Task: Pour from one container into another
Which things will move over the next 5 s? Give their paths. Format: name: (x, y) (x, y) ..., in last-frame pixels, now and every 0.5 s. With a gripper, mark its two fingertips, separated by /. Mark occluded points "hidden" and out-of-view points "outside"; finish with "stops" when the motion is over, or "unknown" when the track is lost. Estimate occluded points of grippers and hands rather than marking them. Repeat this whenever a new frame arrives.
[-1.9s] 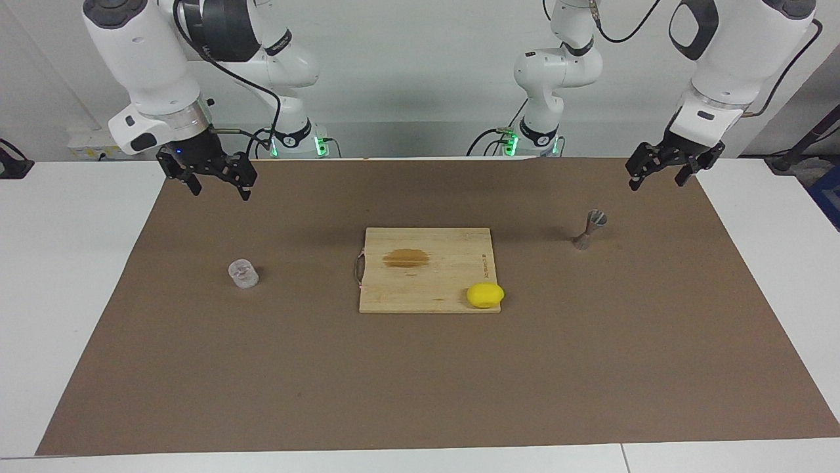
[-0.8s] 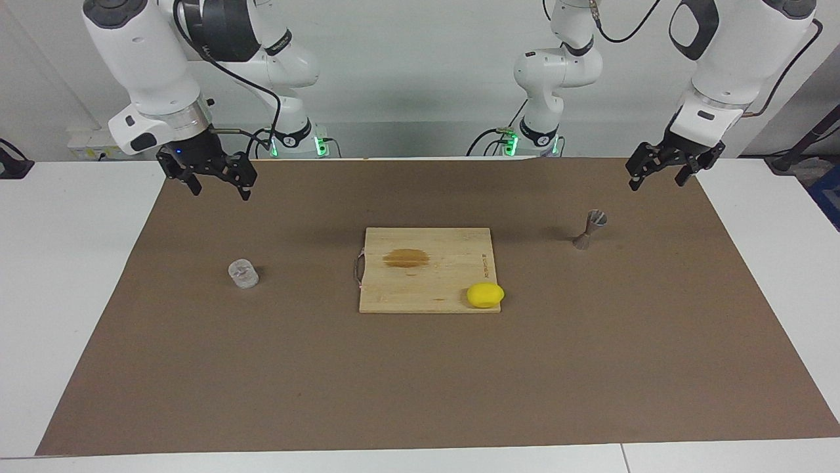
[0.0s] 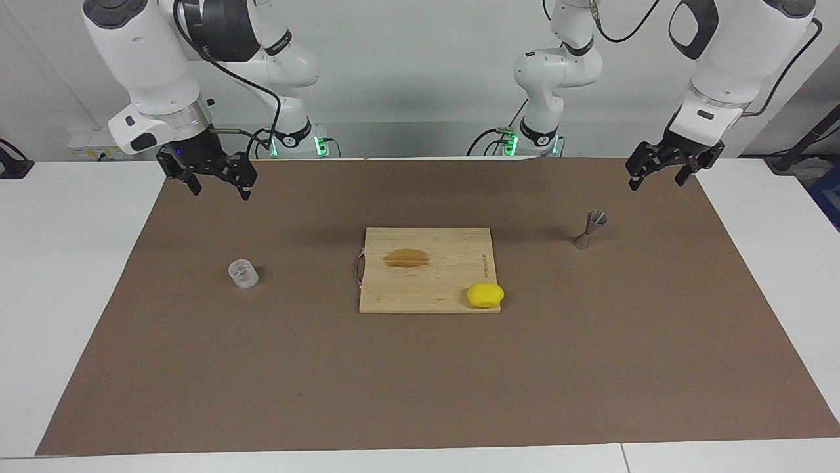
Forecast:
robot's left gripper: (637, 186)/(679, 181) (636, 186)/(678, 181) (636, 186)/(678, 181) (622, 184)/(666, 181) (620, 180)/(661, 176) (645, 176)/(681, 188) (651, 188)/(678, 212) (647, 192)/(666, 223) (627, 202)/(639, 236) (618, 200)/(626, 234) (609, 196)/(617, 228)

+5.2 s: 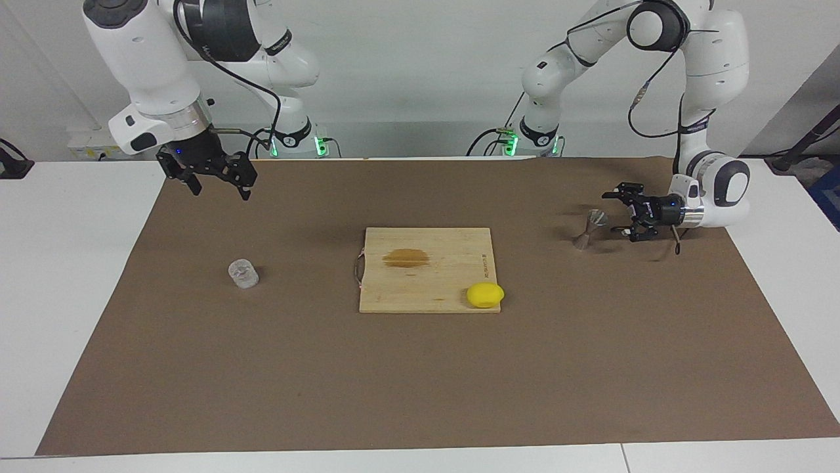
metal jigger: (591, 229) (591, 229) (591, 229) (591, 229) (591, 229) (590, 230) (585, 233) (552, 235) (500, 235) (460, 236) (417, 236)
robot's left gripper: (605, 197)/(613, 229) (595, 202)/(605, 232) (589, 205)/(599, 236) (589, 205)/(599, 236) (591, 208)/(599, 233) (591, 214)/(597, 230) (587, 214)/(593, 230) (556, 212)/(560, 229) (506, 213)/(510, 231) (444, 216)/(448, 235) (388, 214)/(393, 231)

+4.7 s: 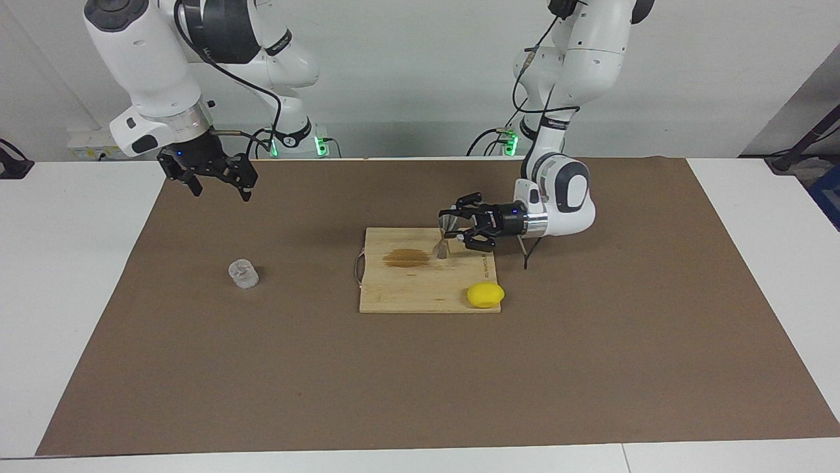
metal jigger: (445, 236) (397, 235) stops
robot's left gripper: (416, 217)/(421, 235) (384, 215)/(390, 231) (388, 220)/(395, 236) (391, 220)/(397, 236) (397, 215)/(409, 244) (423, 209)/(438, 237) (469, 214)/(483, 240) (529, 209)/(539, 235) (597, 203)/(604, 231) (647, 182)/(658, 213) (661, 157)/(685, 188)
robot's right gripper: (200, 193)/(246, 197) (200, 193)/(246, 197) (200, 192)/(246, 197) (197, 191)/(236, 204) (195, 219)/(213, 243) (204, 251)/(209, 281) (215, 258)/(213, 288) (243, 255)/(237, 285) (248, 259)/(241, 287) (255, 261)/(249, 289) (256, 268)/(252, 285)

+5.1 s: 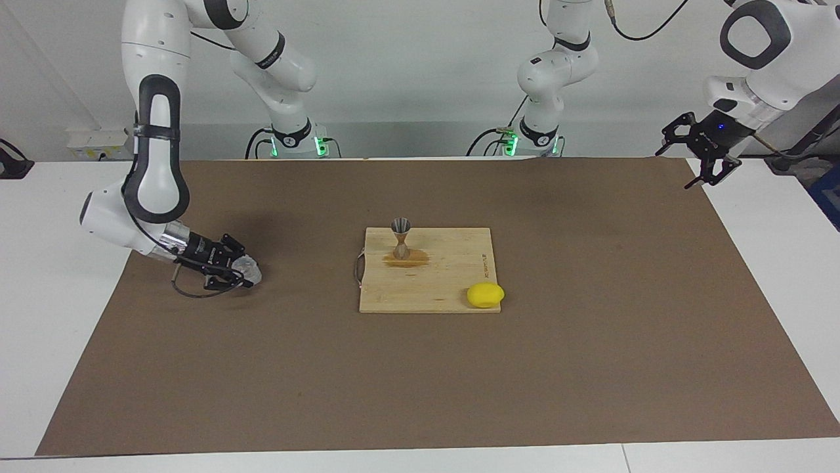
small clear glass: (245, 271) (279, 260) (302, 253) (362, 238) (379, 231) (378, 230) (378, 228) (378, 226) (377, 226) (372, 226) (338, 240)
robot's left gripper: (660, 155)/(688, 185) (647, 159)/(683, 182) (635, 162)/(672, 178) (623, 165)/(661, 176) (639, 170)/(675, 173) (640, 182)/(679, 182) (632, 196)/(672, 196) stops
robot's right gripper: (256, 268)/(252, 284) (287, 257)/(283, 275) (323, 249)/(321, 267) (363, 240)/(363, 257) (374, 233)/(375, 249) (378, 230)/(381, 245) (376, 227)/(380, 242) (376, 225)/(382, 239) (374, 226)/(379, 240) (377, 225)/(377, 241) (342, 239)/(339, 257)

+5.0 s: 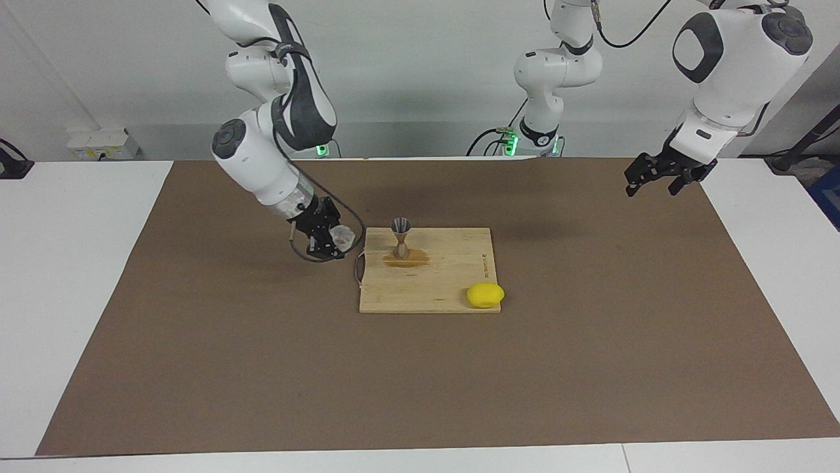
small clear glass: (340, 239) (287, 254) (276, 261) (265, 269) (256, 275) stops
robot's right gripper: (344, 239)/(341, 256) (294, 251)/(290, 269) (276, 262)/(272, 279) (265, 269)/(261, 287) (262, 262)/(253, 294) (238, 253)/(232, 284) (223, 246)/(233, 272) (240, 245)/(272, 256) (223, 206)/(262, 215) (200, 179)/(243, 189) (200, 180)/(245, 187)

